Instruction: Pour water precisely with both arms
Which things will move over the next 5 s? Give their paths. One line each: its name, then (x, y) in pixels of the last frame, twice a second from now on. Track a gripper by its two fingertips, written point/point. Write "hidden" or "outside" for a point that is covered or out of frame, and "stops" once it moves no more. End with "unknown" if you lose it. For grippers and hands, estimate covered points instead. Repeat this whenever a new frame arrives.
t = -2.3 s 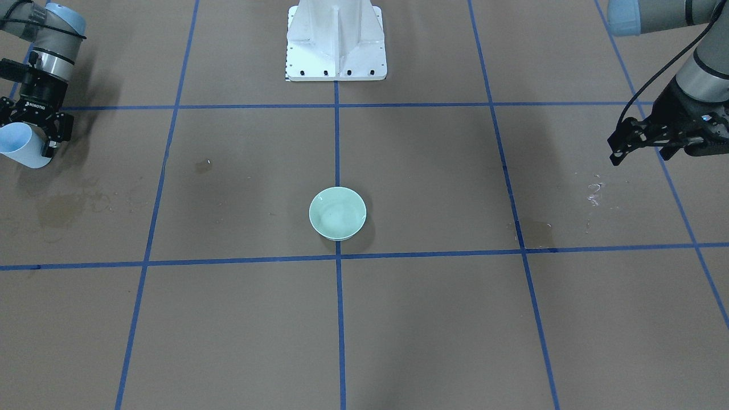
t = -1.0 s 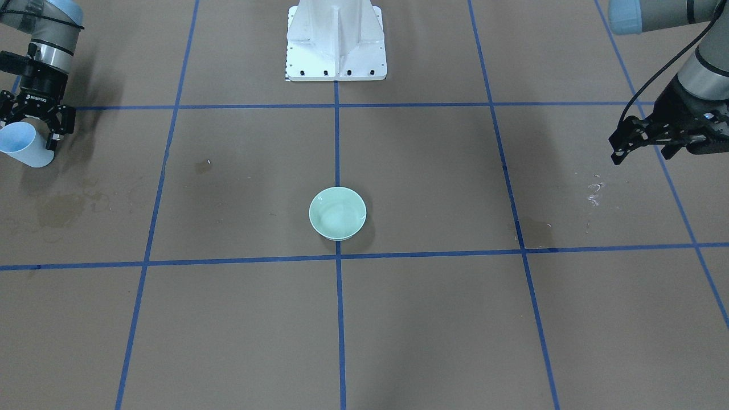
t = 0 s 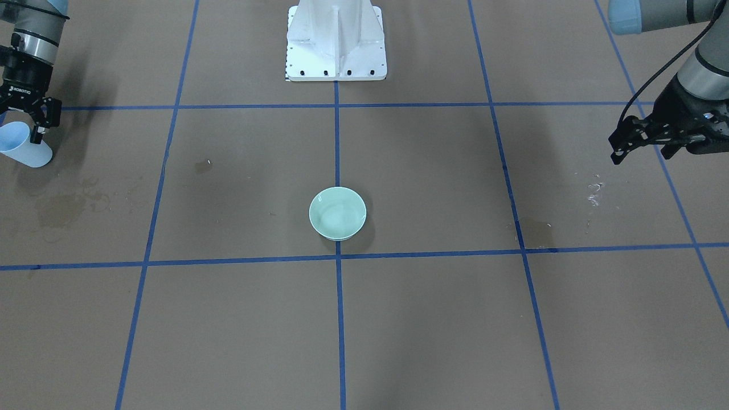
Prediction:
mint green bowl: (338, 213) (338, 213) (338, 213) (338, 213) (338, 213) (338, 213) (338, 213) (338, 213) (338, 213) (338, 213) (378, 214)
robot's left gripper: (662, 156)/(615, 160) (662, 156)/(615, 161) (661, 157)/(614, 161) (651, 160)/(604, 165) (557, 157)/(515, 162) (441, 162)/(399, 168) (397, 201)/(358, 209) (393, 209)/(355, 216) (384, 202)/(349, 208) (375, 204)/(353, 207) (362, 208)/(358, 208)
robot's right gripper: (34, 142)/outside (35, 138)/outside (37, 130)/outside (25, 123)/outside (21, 130)/outside (8, 142)/outside outside outside outside outside outside

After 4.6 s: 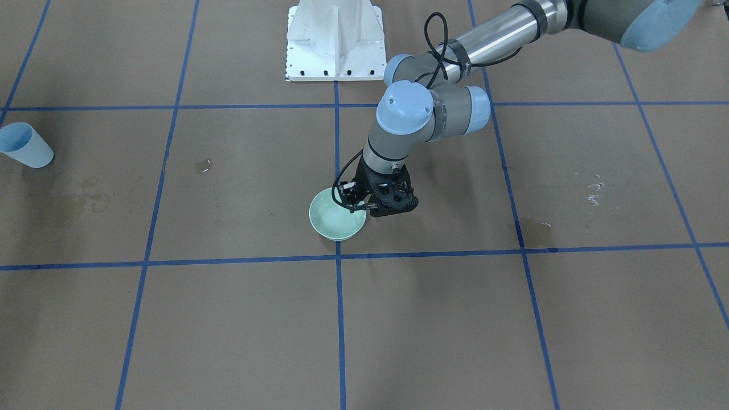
mint green bowl: (338, 213) (393, 214) (448, 215) (509, 206) (587, 173) (592, 159) (590, 148) (577, 142) (569, 138) stops
robot's left gripper: (372, 205)/(352, 208) (361, 210)/(360, 210) (400, 220)/(399, 220) (542, 205)/(541, 205) (611, 172)/(610, 172) (632, 153)/(631, 153) (609, 147)/(608, 147) (593, 140)/(592, 140) (587, 138)/(587, 138) (585, 138)/(584, 138) (590, 138)/(579, 138)

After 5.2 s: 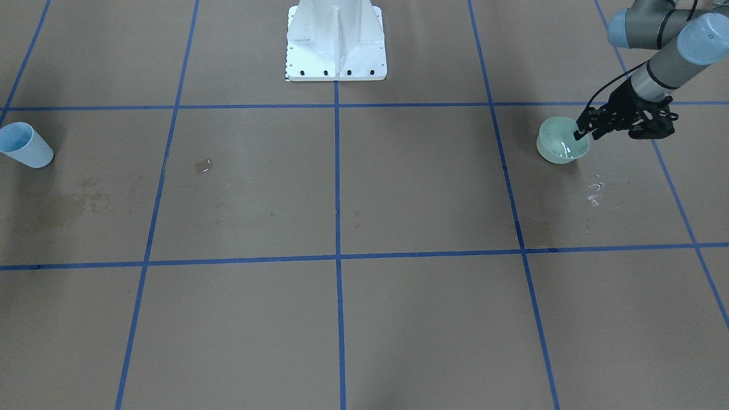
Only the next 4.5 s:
robot's left gripper: (592, 139)/(578, 138) (608, 140)/(575, 140) (659, 155)/(617, 152) outside/(708, 165) outside outside outside outside outside outside

